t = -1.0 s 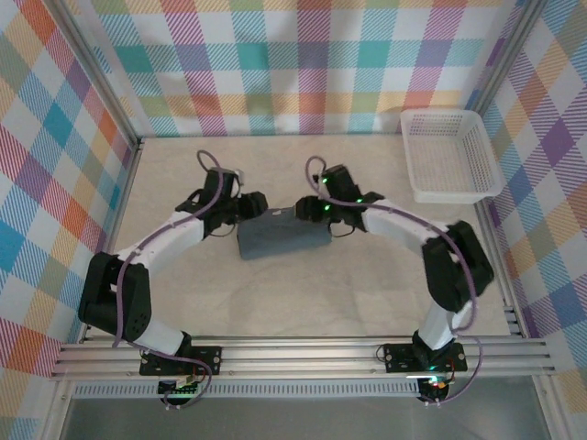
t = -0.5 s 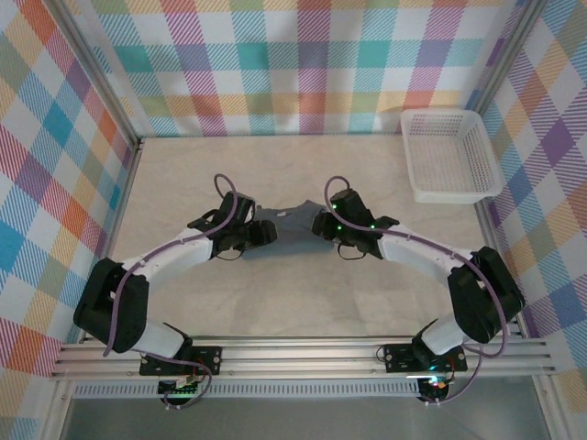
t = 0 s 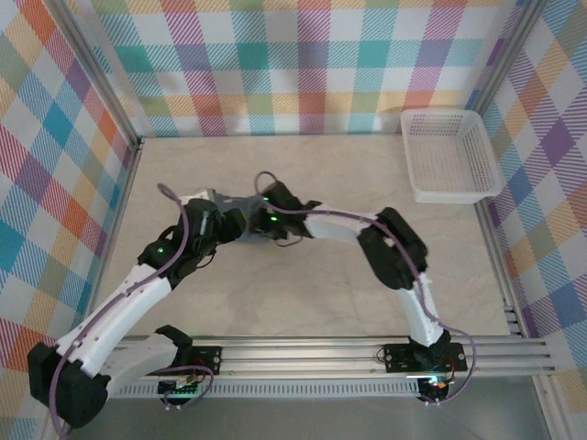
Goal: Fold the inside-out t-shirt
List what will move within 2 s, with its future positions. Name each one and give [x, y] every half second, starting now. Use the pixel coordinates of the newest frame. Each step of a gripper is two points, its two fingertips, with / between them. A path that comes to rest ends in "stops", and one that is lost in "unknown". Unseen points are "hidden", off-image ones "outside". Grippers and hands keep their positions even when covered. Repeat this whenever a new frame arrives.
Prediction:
blue-gray t-shirt: [238, 218] [194, 202] [180, 191] [163, 168] [158, 160]
robot's left gripper: [216, 224]/[238, 216] [175, 238]/[195, 219] [198, 218]/[207, 207] [184, 177]/[191, 169] [181, 181]/[197, 166]
robot's right gripper: [253, 227]/[260, 230] [235, 214]/[247, 217] [278, 205]/[298, 206] [293, 202]/[313, 204] [305, 199]/[328, 202]

